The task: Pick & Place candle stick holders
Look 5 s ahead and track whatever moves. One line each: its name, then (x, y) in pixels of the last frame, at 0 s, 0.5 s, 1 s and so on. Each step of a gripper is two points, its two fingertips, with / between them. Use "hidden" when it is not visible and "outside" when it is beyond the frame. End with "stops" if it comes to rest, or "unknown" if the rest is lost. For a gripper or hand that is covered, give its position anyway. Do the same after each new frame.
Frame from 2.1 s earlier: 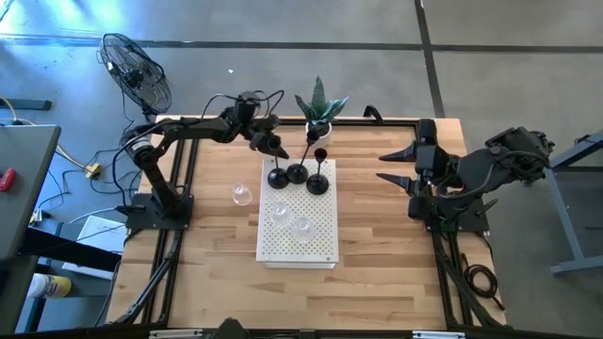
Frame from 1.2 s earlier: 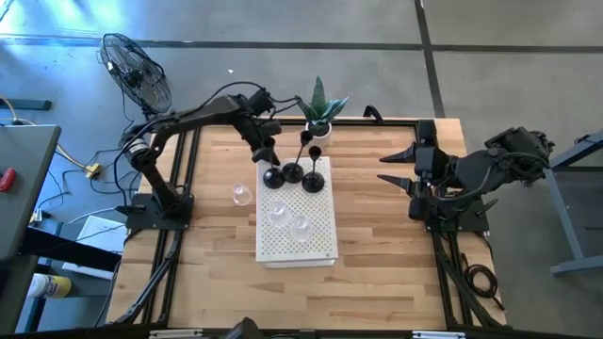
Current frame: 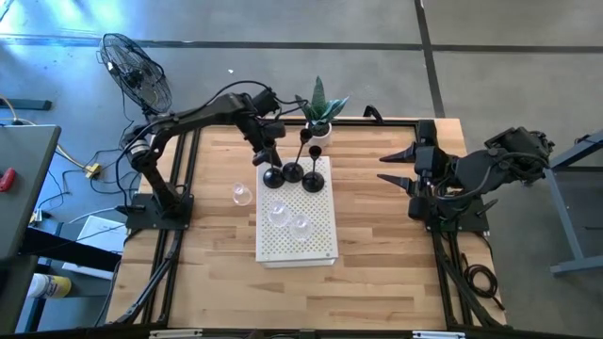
robot's left gripper: (281, 166)/(281, 166) (282, 166)/(282, 166) (283, 168)/(283, 168) (286, 168)/(286, 168) (279, 149)/(279, 149) (257, 133)/(257, 133) (238, 119)/(238, 119) (216, 162)/(216, 162) (215, 180)/(218, 186) (225, 176)/(227, 188) (234, 185)/(235, 197)
robot's right gripper: (377, 176)/(379, 162) (377, 176)/(379, 163) (377, 176)/(379, 162) (376, 177)/(377, 163) (373, 179)/(375, 166) (374, 180)/(375, 166) (374, 182)/(376, 169) (374, 183)/(376, 170) (370, 193)/(370, 179) (365, 199)/(365, 186) (365, 198)/(365, 184)

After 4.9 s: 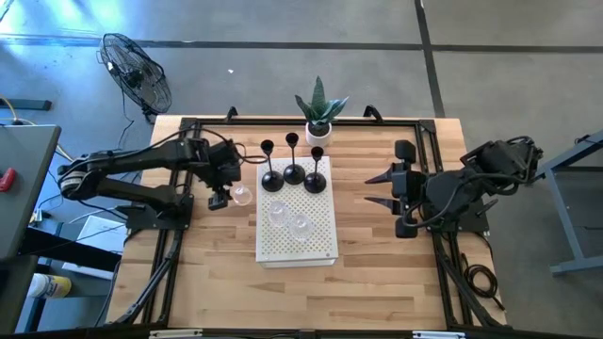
clear glass candlestick holder: (242, 195) (242, 195) (242, 195) (241, 196) (241, 196) (239, 196) (237, 196) (235, 197) (233, 197) (220, 195) (215, 193)
robot's left gripper: (231, 187)/(232, 199) (240, 186)/(239, 198) (240, 189)/(240, 201) (240, 192)/(240, 204) (239, 191)/(240, 203) (238, 190)/(240, 202) (235, 190)/(239, 201) (233, 190)/(237, 197) (231, 192)/(232, 193) (216, 191)/(217, 192) (205, 184)/(205, 184)

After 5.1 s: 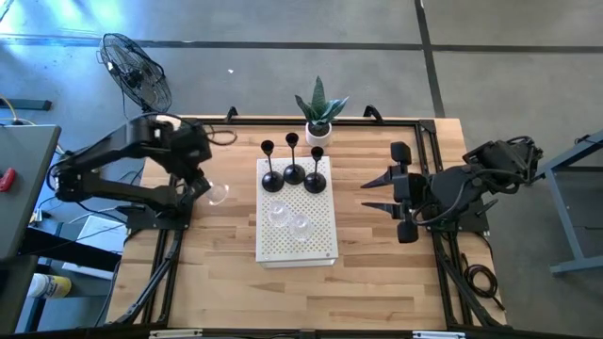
clear glass candlestick holder: (214, 192) (221, 192) (246, 199) (275, 203) (297, 195) (301, 202) (303, 206) stops
robot's left gripper: (205, 183)/(205, 183) (208, 184)/(208, 185) (227, 193)/(228, 194) (256, 197)/(256, 198) (286, 195)/(286, 196) (294, 200)/(293, 201) (296, 202)/(296, 203) (300, 203)/(299, 204) (305, 200)/(305, 201) (303, 201)/(303, 203) (301, 191)/(300, 205)
robot's right gripper: (361, 203)/(360, 189) (361, 206)/(360, 191) (362, 208)/(360, 193) (350, 211)/(347, 197) (321, 208)/(320, 195) (306, 210)/(305, 197) (298, 211)/(298, 199) (294, 218)/(292, 206) stops

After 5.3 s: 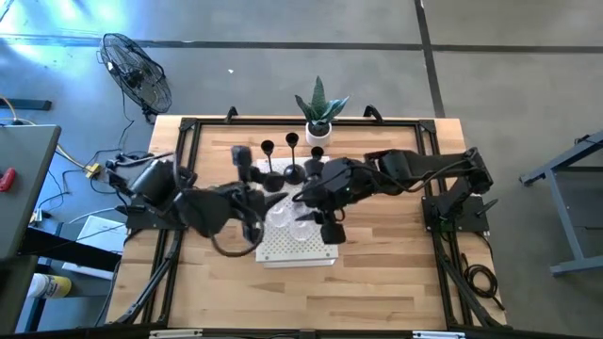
clear glass candlestick holder: (305, 207) (344, 198) (369, 199) (367, 202) (338, 202) (326, 204) (319, 203) (318, 202) (318, 199) (309, 205) (305, 203)
robot's left gripper: (288, 174)/(289, 189) (249, 166)/(252, 182) (242, 192)/(243, 207) (246, 198)/(247, 211) (247, 193)/(247, 204) (251, 186)/(251, 196) (252, 185)/(253, 196) (256, 187)/(256, 197) (262, 188)/(261, 198) (263, 188)/(262, 199) (261, 194)/(260, 204)
robot's right gripper: (295, 222)/(293, 212) (323, 207)/(322, 196) (379, 182)/(382, 172) (358, 202)/(359, 193) (327, 202)/(327, 194) (316, 204)/(315, 197) (309, 210)/(308, 202) (309, 207)/(308, 200) (309, 202)/(308, 195) (301, 209)/(299, 202) (296, 209)/(294, 201)

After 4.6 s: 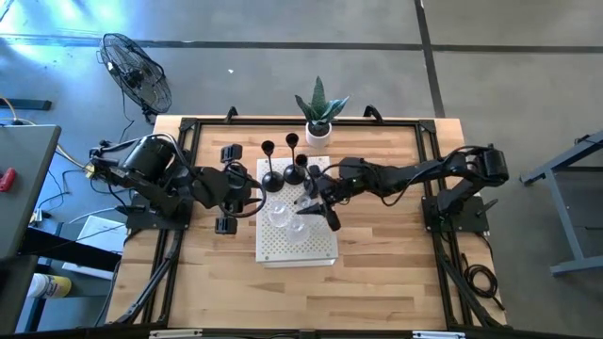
robot's right gripper: (298, 212)/(296, 204) (296, 208)/(294, 201) (296, 209)/(294, 199) (299, 206)/(298, 195) (302, 207)/(300, 196) (301, 206)/(300, 195) (301, 206)/(300, 195) (304, 213)/(301, 198) (303, 212)/(300, 193) (306, 211)/(304, 192) (316, 205)/(314, 185)

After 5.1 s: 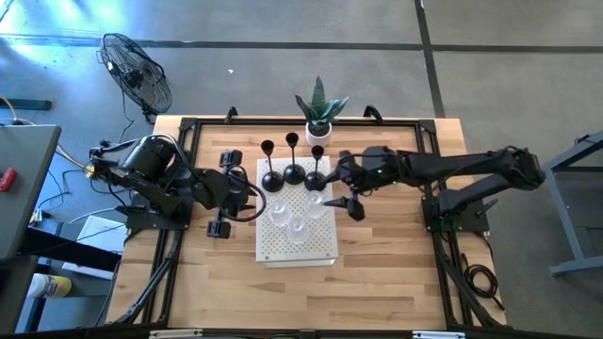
robot's left gripper: (257, 196)/(256, 206) (255, 195)/(254, 205) (253, 185)/(253, 189) (239, 163)/(239, 164) (231, 154)/(231, 154) (223, 170)/(223, 170) (216, 177)/(216, 177) (227, 181)/(227, 181) (234, 188)/(234, 188) (239, 194)/(239, 194) (242, 201)/(242, 201)
robot's right gripper: (320, 204)/(318, 184) (342, 193)/(339, 174) (385, 178)/(379, 160) (435, 156)/(434, 155) (461, 162)/(461, 161) (442, 171)/(442, 171) (418, 176)/(418, 176) (406, 181)/(406, 181) (401, 185)/(401, 185) (397, 184)/(397, 184) (395, 185)/(395, 185)

